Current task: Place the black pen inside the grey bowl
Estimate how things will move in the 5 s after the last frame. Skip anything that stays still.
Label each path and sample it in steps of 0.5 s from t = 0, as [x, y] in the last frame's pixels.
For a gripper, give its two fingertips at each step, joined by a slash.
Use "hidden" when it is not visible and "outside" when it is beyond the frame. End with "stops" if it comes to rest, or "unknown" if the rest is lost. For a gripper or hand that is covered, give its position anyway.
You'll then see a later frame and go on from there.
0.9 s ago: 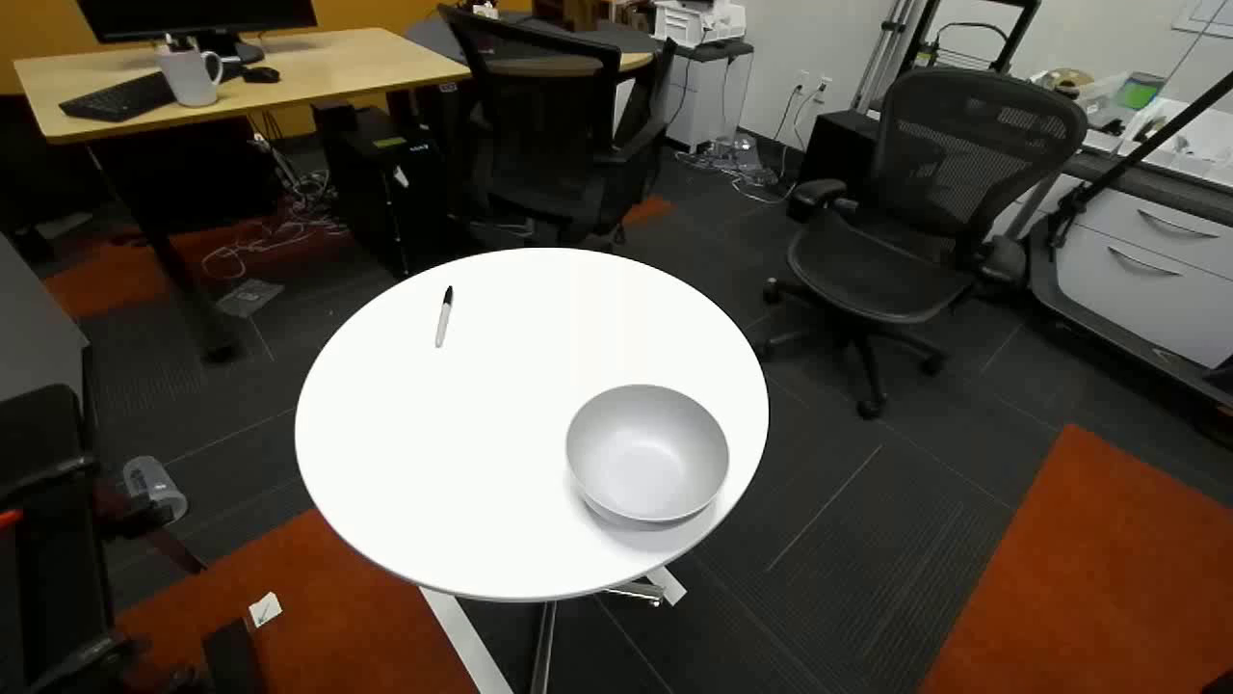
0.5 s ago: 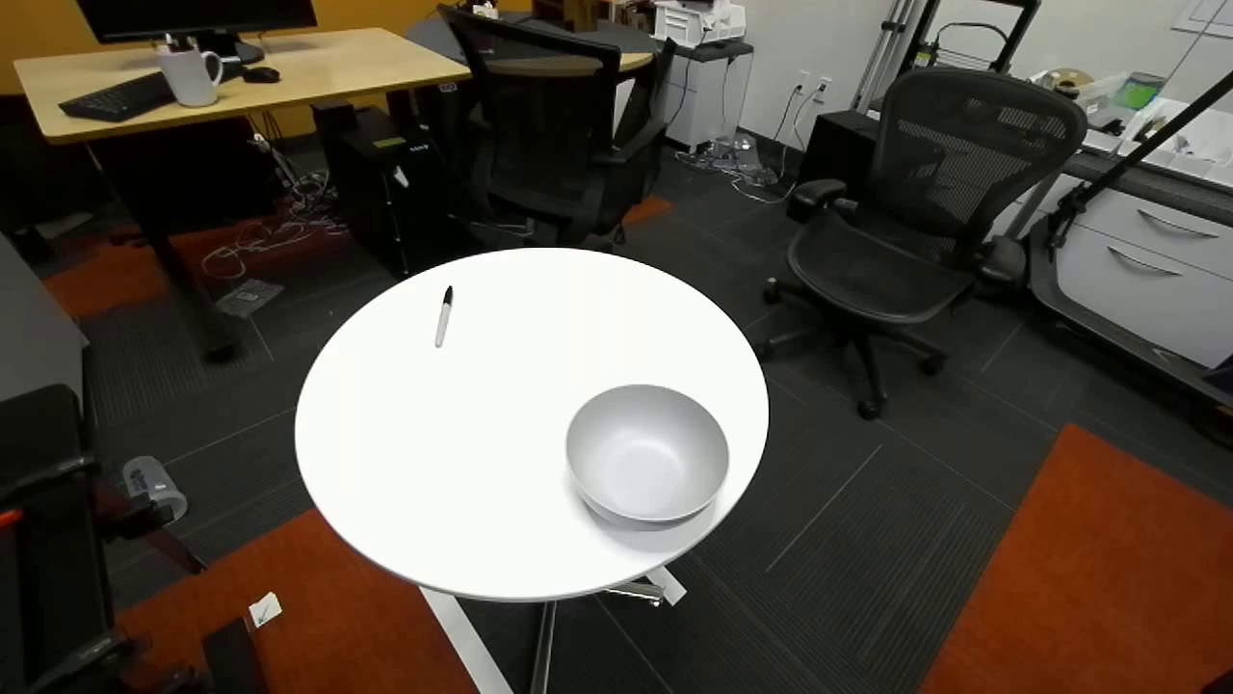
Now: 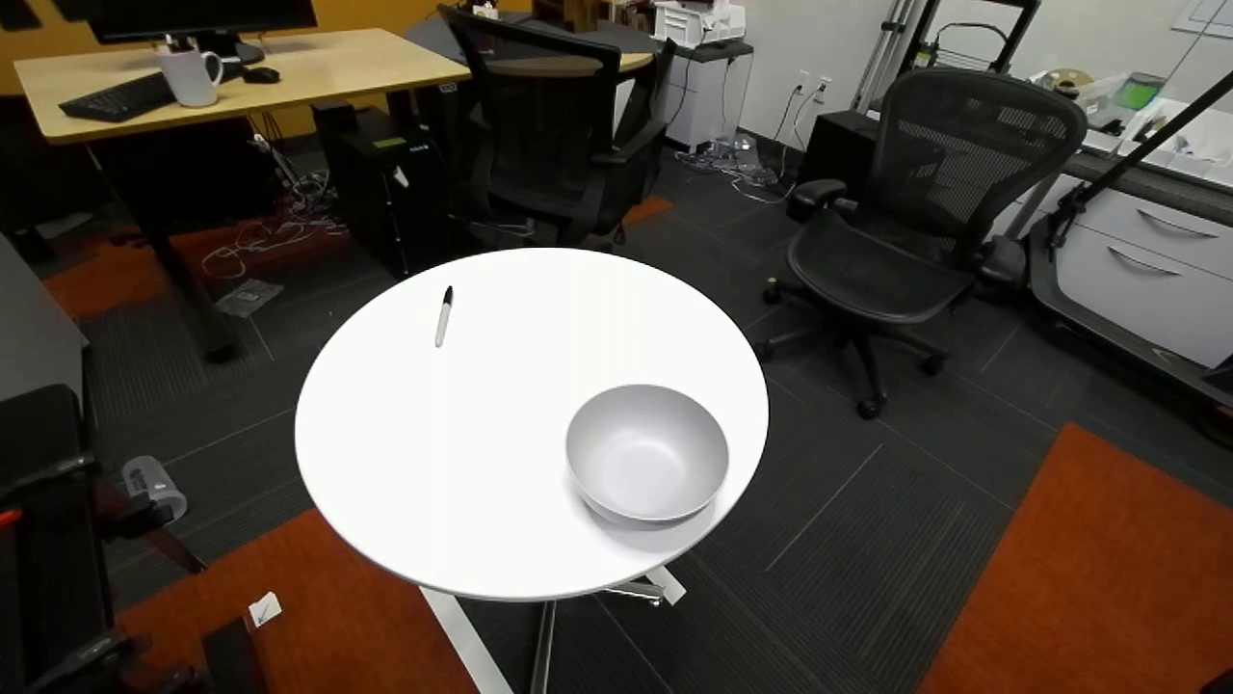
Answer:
black and grey marker pen: [443, 316] [443, 316] [443, 316] [443, 316] [443, 316] [443, 316] [443, 316] [444, 316] [464, 291] [511, 252] [575, 251]
gripper: [82, 11]/[21, 20] [354, 138]/[274, 144] [409, 212]/[337, 218] [445, 251]/[379, 254] [465, 282]/[403, 284] [473, 301]/[411, 301] [471, 311]/[417, 310] [459, 314]/[439, 313] [462, 303]/[453, 303] [526, 227]/[516, 226] [596, 241]/[585, 239]

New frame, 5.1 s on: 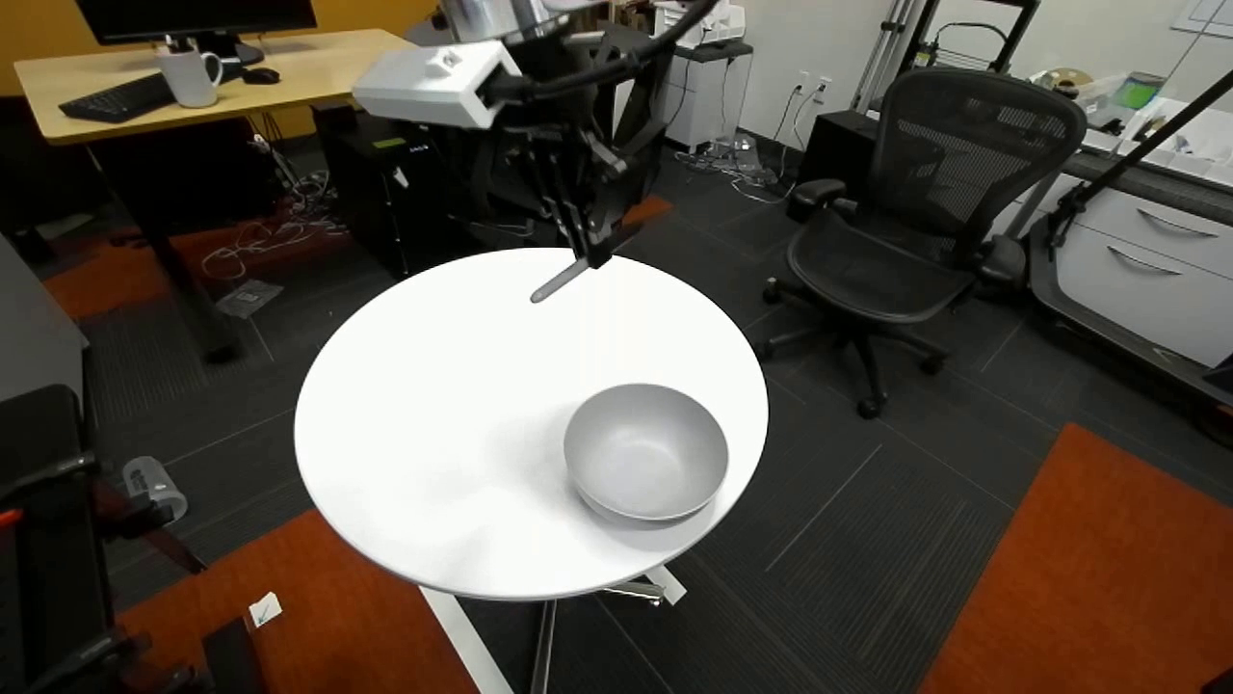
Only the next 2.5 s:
black and grey marker pen: [586, 264] [613, 369] [653, 387] [628, 445] [646, 472] [647, 472]
gripper: [602, 259]/[592, 256] [628, 373]/[618, 366] [666, 388]/[657, 382] [685, 403]/[648, 374] [699, 396]/[641, 352] unknown

